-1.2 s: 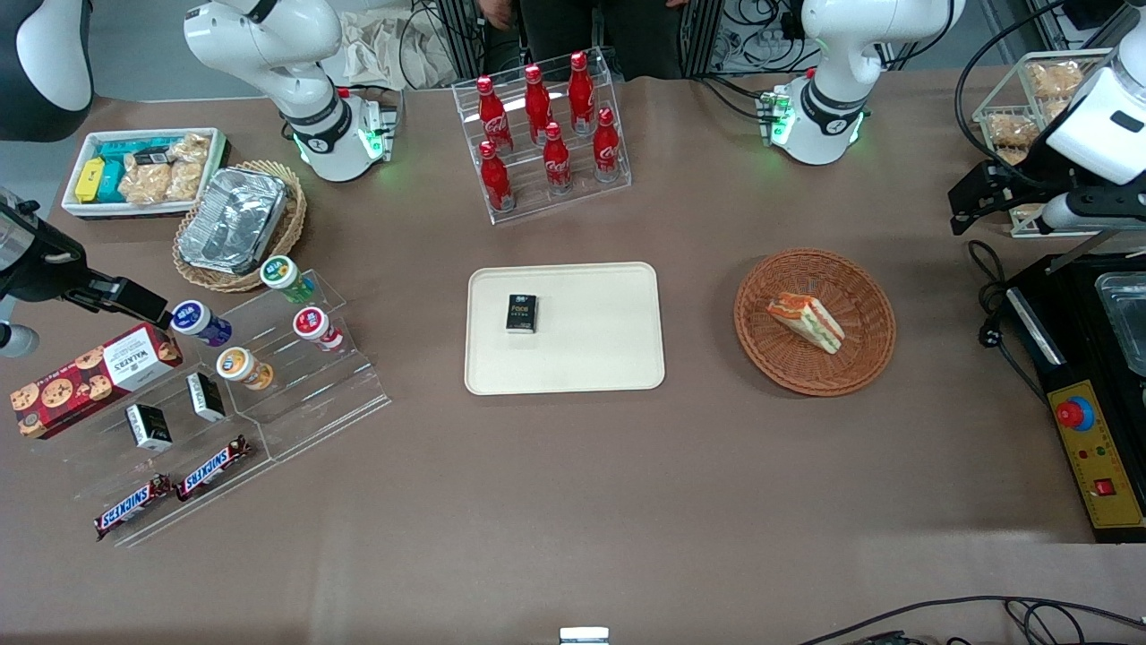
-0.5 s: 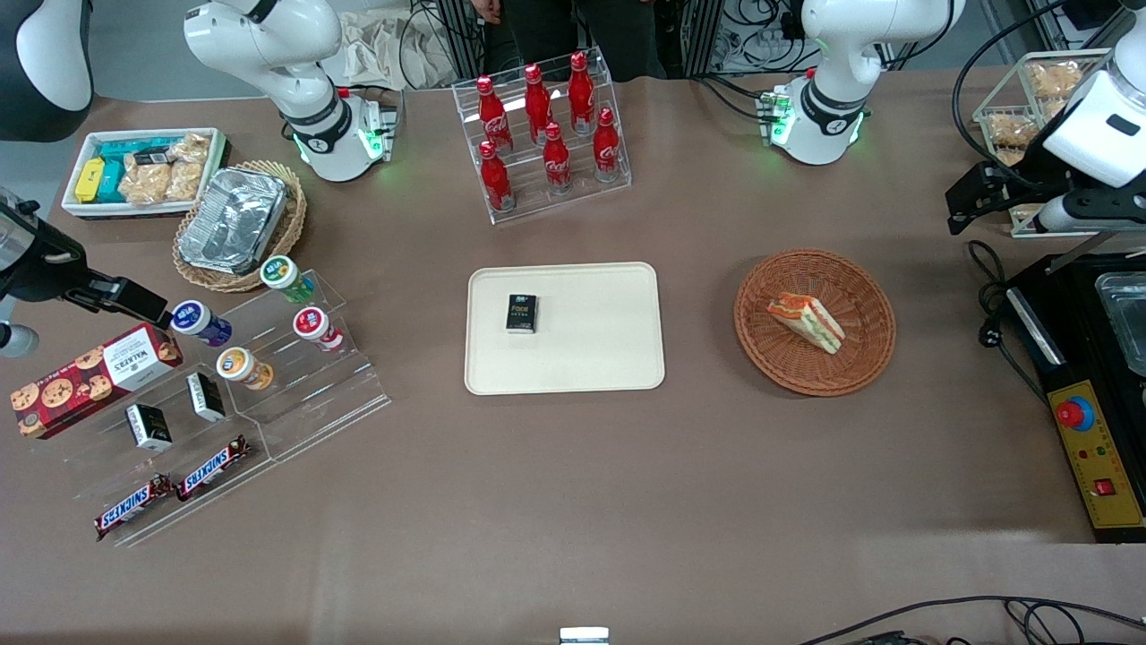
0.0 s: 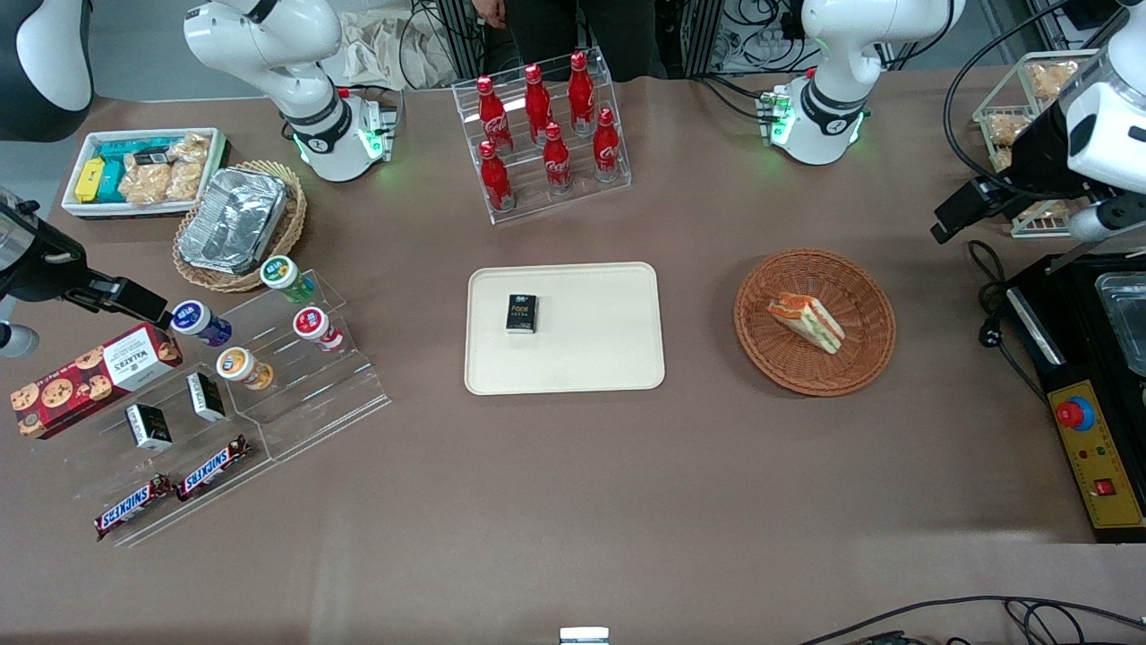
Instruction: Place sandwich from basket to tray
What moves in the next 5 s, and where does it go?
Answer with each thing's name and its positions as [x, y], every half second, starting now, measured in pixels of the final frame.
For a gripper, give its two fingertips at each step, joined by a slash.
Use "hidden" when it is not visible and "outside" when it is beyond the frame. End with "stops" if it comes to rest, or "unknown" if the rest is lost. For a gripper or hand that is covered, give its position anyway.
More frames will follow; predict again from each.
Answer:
wrapped triangular sandwich: [808, 321] [808, 321] [808, 321] [808, 321] [808, 321] [808, 321] [808, 321] [808, 321] [816, 319] [834, 298] [778, 286]
gripper: [939, 239]/[998, 216] [909, 246]/[954, 206] [879, 273]/[916, 228] [849, 296]/[880, 254] [832, 314]/[856, 273] [813, 326]/[834, 287] [799, 333]/[820, 296] [794, 333]/[808, 308] [803, 327]/[812, 313] [828, 293]/[835, 284] [765, 271]/[776, 264]

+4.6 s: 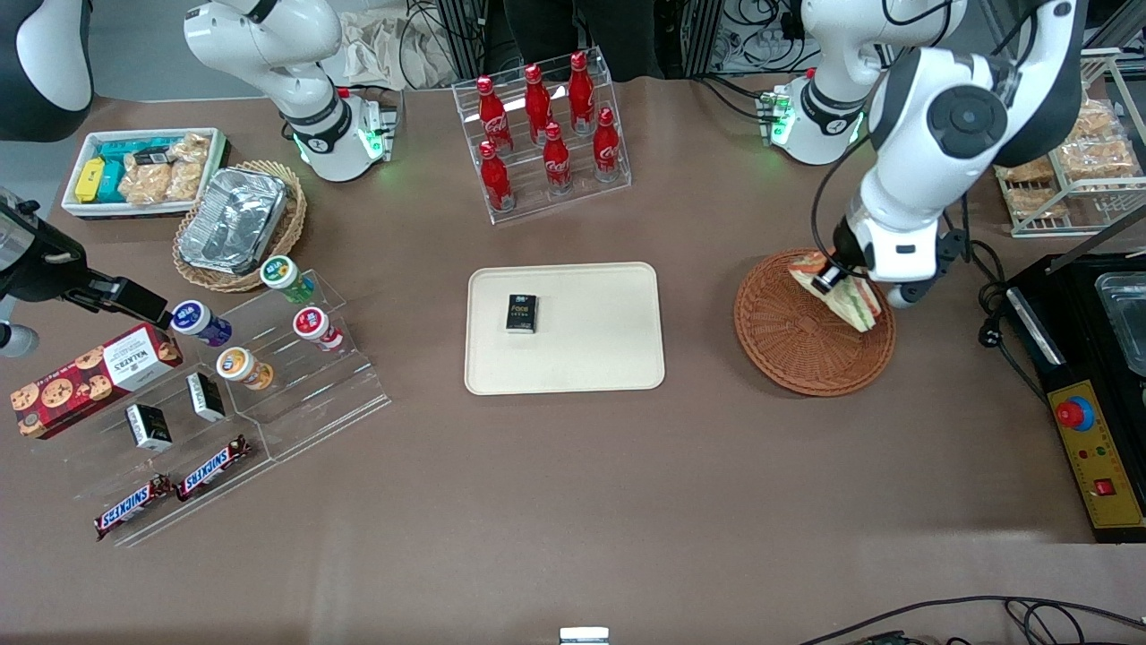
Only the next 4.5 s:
wrapped triangular sandwich: [838, 292] [762, 285] [689, 287] [658, 300] [632, 313] stops
gripper: [825, 286]/[833, 277] [743, 266]/[754, 261] [673, 266]/[685, 265] [638, 286]/[650, 287] [622, 298]/[633, 299] [619, 307]/[629, 307] [609, 316]/[640, 316] [639, 314]/[694, 307] [748, 287]/[811, 282] [862, 253]/[929, 249]

